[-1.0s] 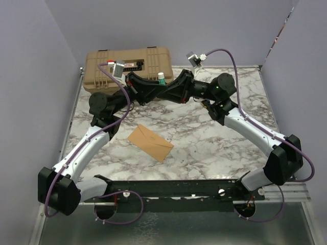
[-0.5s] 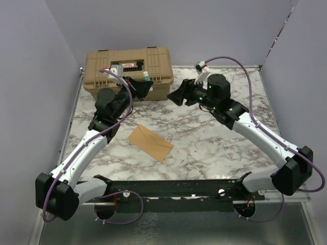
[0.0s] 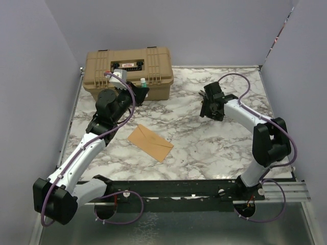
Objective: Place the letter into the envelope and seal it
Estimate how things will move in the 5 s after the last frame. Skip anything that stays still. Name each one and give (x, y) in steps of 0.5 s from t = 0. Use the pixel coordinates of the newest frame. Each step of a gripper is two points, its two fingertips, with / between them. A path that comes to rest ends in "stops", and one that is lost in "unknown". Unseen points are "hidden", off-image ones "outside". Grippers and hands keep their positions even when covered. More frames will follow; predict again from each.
green and white glue stick: (144, 84) (145, 86) (146, 87) (156, 93) (161, 98) (165, 100) (167, 101) (167, 102) (167, 103) (167, 104) (168, 106)
robot's left gripper: (147, 88)/(148, 88) (148, 90)/(149, 90) (149, 91)/(150, 91) (158, 97)/(159, 97) (163, 100)/(163, 101) (168, 105)/(168, 106) (169, 104)/(170, 105) (169, 105)/(169, 106) (169, 105)/(169, 106) (168, 106)/(169, 107) (169, 109)/(170, 110)
robot's right gripper: (203, 116)/(215, 119) (208, 122)/(216, 124) (213, 123)/(214, 124) (196, 109)/(197, 109) (180, 93)/(180, 93) (174, 93)/(174, 92) (172, 97)/(172, 97) (171, 98)/(172, 98) (172, 100)/(173, 100) (171, 101)/(172, 101) (171, 106)/(172, 106)

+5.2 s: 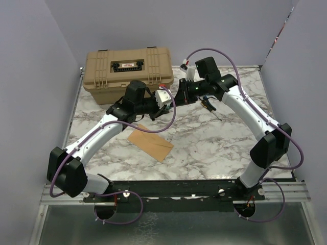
green and white glue stick: (169, 107) (171, 114) (172, 122) (174, 114) (163, 106) (148, 104) hidden hidden hidden hidden (156, 105)
robot's left gripper: (169, 109)/(170, 110) (172, 116)/(172, 117) (173, 126)/(173, 127) (175, 116)/(176, 117) (170, 110)/(171, 110) (150, 111)/(151, 110) (135, 124)/(136, 123) (137, 119)/(138, 119) (139, 117)/(141, 115) (132, 114)/(140, 107) (106, 99)/(125, 89)
robot's right gripper: (171, 107)/(172, 107) (173, 114)/(174, 114) (174, 123)/(174, 123) (169, 110)/(177, 113) (180, 92)/(191, 95) (184, 101)/(194, 105) (188, 117)/(198, 121) (190, 118)/(199, 122) (190, 118)/(200, 122) (191, 119)/(202, 123) (204, 107)/(218, 112)

